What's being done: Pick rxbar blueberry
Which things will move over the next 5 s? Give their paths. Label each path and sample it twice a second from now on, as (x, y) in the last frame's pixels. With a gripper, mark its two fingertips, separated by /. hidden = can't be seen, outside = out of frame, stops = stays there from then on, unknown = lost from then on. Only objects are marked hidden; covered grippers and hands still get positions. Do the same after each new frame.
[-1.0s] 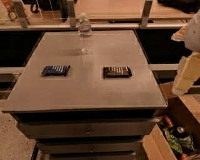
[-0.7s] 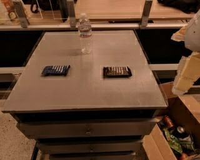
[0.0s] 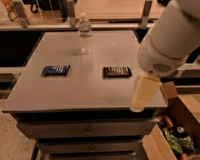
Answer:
robot gripper: (136, 110)/(138, 50) (104, 124)/(103, 61) (92, 122)/(92, 61) (91, 105)/(92, 53) (86, 94)/(88, 48) (79, 86)/(81, 45) (73, 81)/(76, 43) (67, 83)/(71, 46) (65, 83)/(69, 46) (62, 85)/(67, 51) (60, 86)/(65, 53)

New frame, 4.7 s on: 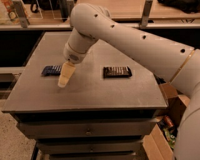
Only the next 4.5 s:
blue rxbar blueberry bar: (56, 71) (56, 71) (56, 71) (56, 71) (56, 71) (56, 72) (57, 70) (58, 68) (57, 64) (55, 61)
robot gripper: (61, 86)/(67, 52) (59, 86)/(65, 54) (58, 85)/(64, 55) (58, 83)/(63, 57) (58, 80)/(62, 61) (59, 77)/(62, 65) (60, 75)/(62, 65) (61, 72)/(63, 62) (61, 69)/(63, 58) (60, 66)/(62, 55)

